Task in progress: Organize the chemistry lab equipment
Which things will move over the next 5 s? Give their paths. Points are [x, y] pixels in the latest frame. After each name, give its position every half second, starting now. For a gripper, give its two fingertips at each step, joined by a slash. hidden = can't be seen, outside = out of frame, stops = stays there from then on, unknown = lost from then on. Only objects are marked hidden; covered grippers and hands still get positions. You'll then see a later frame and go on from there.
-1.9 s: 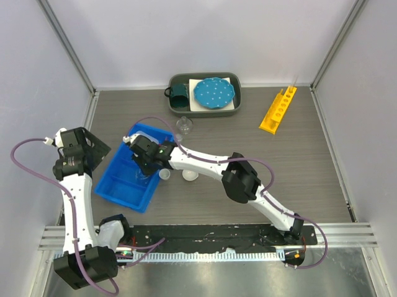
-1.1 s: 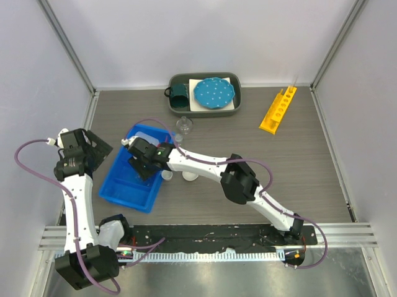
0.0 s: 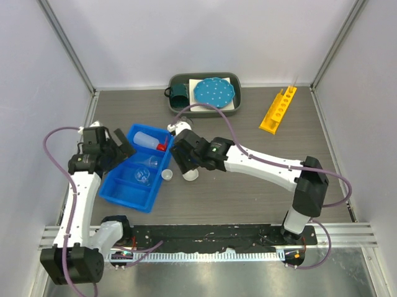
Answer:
robot's left gripper: [117, 164]/[135, 151] [152, 153]/[172, 148] [167, 124]/[188, 122] [172, 114]/[191, 113] [172, 117]/[190, 118] [176, 121]/[189, 122] [179, 120]/[187, 121] [180, 119]/[186, 119] [181, 119]/[185, 119] [181, 116]/[185, 117] [182, 113]/[186, 113]
robot's right gripper: [181, 166]/[193, 158] [206, 163]/[219, 158] [213, 164]/[226, 160] [214, 164]/[228, 160] [214, 163]/[227, 159] [214, 165]/[228, 161] [215, 165]/[228, 161] [215, 166]/[227, 163] [216, 168]/[228, 165] stops

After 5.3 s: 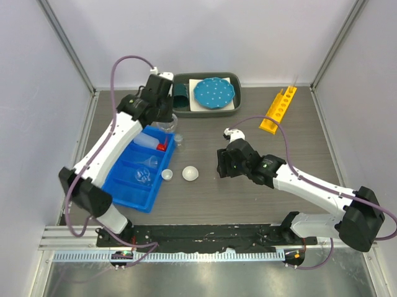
round glass flask: [167, 121] [137, 151] [127, 162] [123, 169] [125, 172] [126, 174] [127, 175] stops
robot's left gripper: [165, 116]/[169, 117] [134, 145]/[139, 145] [120, 160]/[125, 159] [116, 163]/[121, 162] [121, 168]/[125, 166] [121, 169]/[125, 167] [120, 171]/[128, 168] [118, 166]/[129, 161] [113, 156]/[125, 151] [112, 157]/[125, 151] [114, 159]/[127, 154]
robot's right gripper: [218, 170]/[230, 166] [215, 172]/[227, 169] [214, 172]/[226, 169] [213, 174]/[224, 170] [212, 175]/[223, 171] [212, 175]/[223, 171] [213, 177]/[225, 173] [210, 174]/[222, 169] [181, 157]/[193, 153] [163, 152]/[175, 151] [153, 160]/[165, 158]

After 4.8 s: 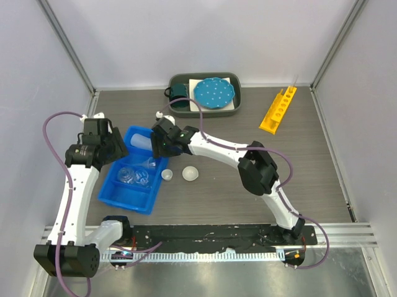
blue compartment tray: [135, 170] [141, 174] [145, 176] [150, 171] [161, 163] [174, 161] [189, 159] [198, 157] [191, 159] [187, 160] [187, 160]
wash bottle with red cap: [147, 144] [140, 148] [136, 150] [142, 145] [155, 138] [169, 136] [186, 133] [196, 132] [186, 133] [181, 134] [181, 134]
clear funnel: [148, 163] [146, 165] [146, 166] [152, 161] [165, 154] [179, 153] [194, 151] [203, 150] [195, 151] [190, 152] [190, 152]
clear glass beaker: [141, 178] [149, 179] [154, 180] [159, 176] [170, 169] [183, 168] [198, 167] [207, 165] [199, 166] [195, 167] [195, 167]
round glass flask: [126, 175] [131, 182] [135, 185] [140, 180] [151, 171] [164, 168] [179, 166] [187, 164] [180, 166] [176, 167] [176, 167]
small white crucible: [167, 174] [171, 174] [174, 173] [178, 170] [189, 159] [203, 152] [218, 151] [227, 151] stops
white evaporating dish: [190, 173] [190, 173] [190, 173] [192, 172] [197, 167] [205, 163] [219, 163] [228, 163] stops
robot's left gripper: [112, 157]/[125, 152] [115, 159]/[128, 154] [115, 160]/[129, 154] [116, 161]/[129, 155] [116, 161]/[130, 155] [117, 161]/[131, 155] [118, 160]/[132, 154] [120, 161]/[134, 155] [120, 161]/[134, 155] stops
robot's right gripper: [154, 157]/[167, 155] [158, 161]/[163, 160] [160, 157]/[162, 157] [167, 152]/[169, 152] [179, 147]/[181, 147] [195, 147]/[197, 147] [209, 146]/[211, 146] [220, 145]/[222, 146] [210, 146]/[212, 146] [204, 150]/[211, 150] [206, 146]/[219, 146]

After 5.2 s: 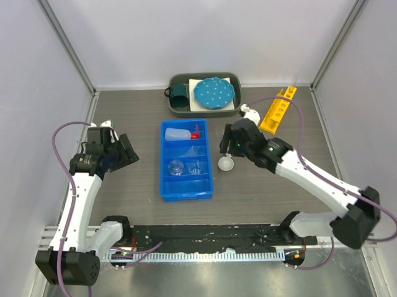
robot's left gripper: [124, 163]/[137, 157] [131, 160]/[149, 153] [136, 159]/[154, 153] stops
robot's right gripper: [221, 145]/[235, 147] [232, 160]/[244, 166] [228, 150]/[237, 158] [226, 147]/[232, 154] [224, 146]/[228, 150] [227, 142]/[228, 143] [192, 119]/[194, 119] [190, 147]/[191, 147] [200, 146]/[201, 145] stops

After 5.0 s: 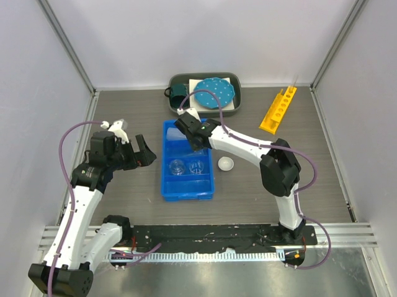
robot's right gripper: [199, 146]/[200, 145] [184, 146]/[185, 145] [174, 150]/[176, 149] [173, 154]/[174, 153] [170, 154]/[173, 153] [170, 155]/[174, 153] [166, 146]/[172, 143] [200, 139]/[211, 135] [237, 162]/[249, 163] [236, 173]/[246, 178] [236, 167]/[244, 173]

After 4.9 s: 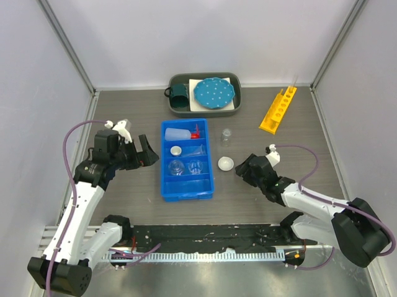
white evaporating dish: [226, 163] [226, 163] [226, 163] [225, 163] [229, 156] [201, 164] [187, 179] [179, 189] [173, 191] stops
robot's right gripper: [236, 168]/[244, 174] [233, 166]/[241, 172] [229, 163]/[236, 169] [230, 166]/[230, 166] [235, 158]/[235, 158] [208, 161]/[209, 161] [190, 182]/[190, 182] [186, 187]/[186, 187] [177, 189]/[177, 189] [175, 191]/[182, 188] [186, 168]/[200, 164]

